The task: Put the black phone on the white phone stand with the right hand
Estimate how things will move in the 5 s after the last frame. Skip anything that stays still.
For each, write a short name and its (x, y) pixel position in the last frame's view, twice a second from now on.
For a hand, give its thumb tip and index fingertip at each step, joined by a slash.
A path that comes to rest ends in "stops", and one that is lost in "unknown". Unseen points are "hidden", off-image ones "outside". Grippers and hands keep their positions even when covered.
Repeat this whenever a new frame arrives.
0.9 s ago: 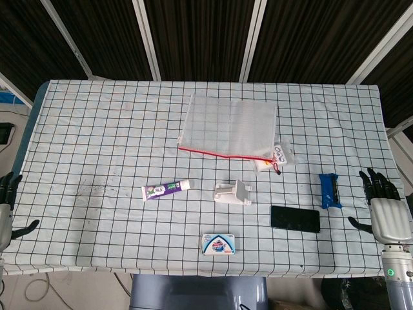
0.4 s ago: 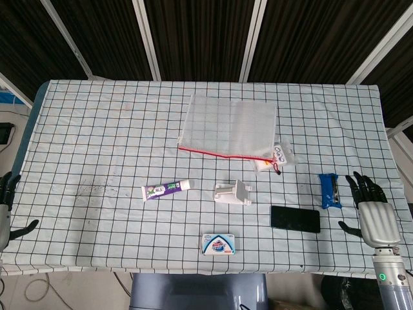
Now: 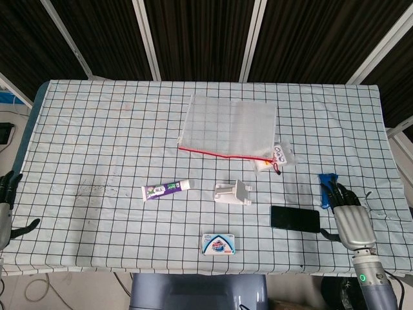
black phone: (295, 219) (295, 219) (295, 219) (295, 219) (295, 219) (295, 219) (295, 219) (292, 211) (279, 192) (259, 181) (249, 177)
right robot hand: (321, 230)/(321, 184) (299, 232)/(296, 196) (293, 232)/(291, 200) (291, 232)/(289, 203) (291, 231)/(290, 205) (291, 231)/(290, 205) (292, 232)/(290, 206) (287, 224)/(287, 199) (274, 206)/(279, 181) (251, 185)/(259, 170) (244, 183)/(248, 168)

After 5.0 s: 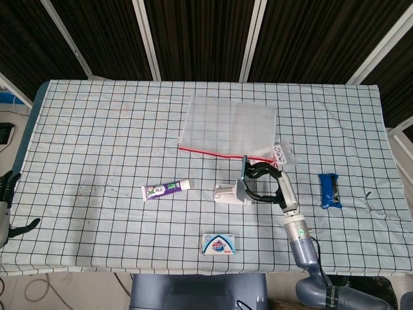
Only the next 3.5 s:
black phone: (249, 177) (245, 181) (243, 183) (242, 184) (240, 185) (240, 185) (236, 187) (235, 187)
right robot hand: (244, 183)/(248, 168) (239, 186)/(244, 171) (236, 188)/(242, 174) (235, 188)/(241, 174) (234, 189)/(240, 175) (234, 190)/(240, 176) (235, 200)/(248, 168) (244, 207)/(258, 166)

